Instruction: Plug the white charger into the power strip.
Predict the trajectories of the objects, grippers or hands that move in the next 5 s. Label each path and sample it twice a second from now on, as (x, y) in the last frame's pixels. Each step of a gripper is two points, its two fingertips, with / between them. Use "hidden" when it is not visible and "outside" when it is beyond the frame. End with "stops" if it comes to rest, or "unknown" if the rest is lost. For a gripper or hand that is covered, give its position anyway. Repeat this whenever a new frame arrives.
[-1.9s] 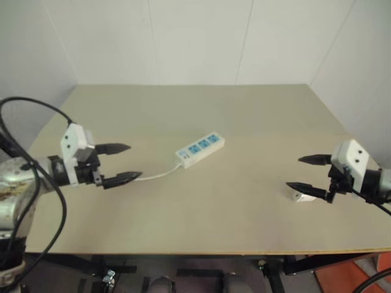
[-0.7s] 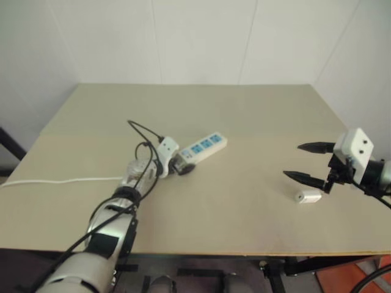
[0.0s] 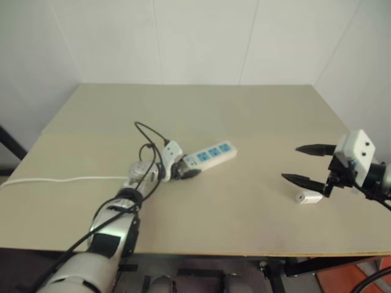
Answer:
white power strip with blue sockets: (210, 157) (216, 192) (216, 192) (216, 192) (219, 192) (222, 195) stops
white charger: (309, 197) (309, 197) (307, 196) (307, 196) (310, 198) (311, 199) (311, 199) (299, 195) (270, 177) (226, 160) (206, 174)
left gripper: (190, 156)/(202, 171) (192, 180)/(197, 202) (199, 181)/(202, 203) (196, 181)/(200, 205) (197, 181)/(201, 203) (200, 183)/(204, 204) (202, 183)/(206, 204) (202, 183)/(206, 204) (201, 182)/(206, 203) stops
right gripper: (295, 150)/(281, 175) (296, 150)/(282, 175) (294, 149)/(280, 174) (294, 149)/(280, 174) (294, 149)/(280, 173) (300, 168)/(299, 195) (305, 182)/(307, 206) (296, 188)/(296, 203) (269, 171)/(264, 184) (222, 155)/(217, 165) (202, 169)/(198, 178)

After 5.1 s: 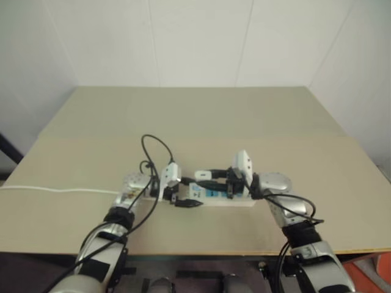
white power strip with blue sockets: (222, 194) (219, 195) (218, 195) (218, 195) (218, 196) (218, 196) (217, 197) (216, 197) stops
left gripper: (199, 183)/(203, 203) (197, 183)/(202, 204) (196, 183)/(200, 204) (195, 183)/(200, 204) (196, 184)/(200, 205) (196, 185)/(200, 206) (195, 185)/(199, 206) (194, 186)/(198, 207) stops
right gripper: (200, 173)/(196, 183) (203, 172)/(199, 181) (205, 174)/(200, 184) (202, 175)/(197, 184) (202, 176)/(198, 186) (203, 177)/(198, 187) (203, 178)/(198, 188) (202, 178)/(197, 189) stops

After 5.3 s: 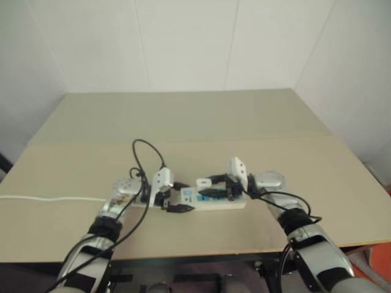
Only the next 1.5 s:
left gripper: (191, 187)/(195, 208) (189, 186)/(192, 210) (176, 179)/(177, 206) (146, 170)/(147, 198)
right gripper: (203, 179)/(197, 192) (216, 178)/(214, 197) (243, 172)/(240, 194) (278, 164)/(273, 188)

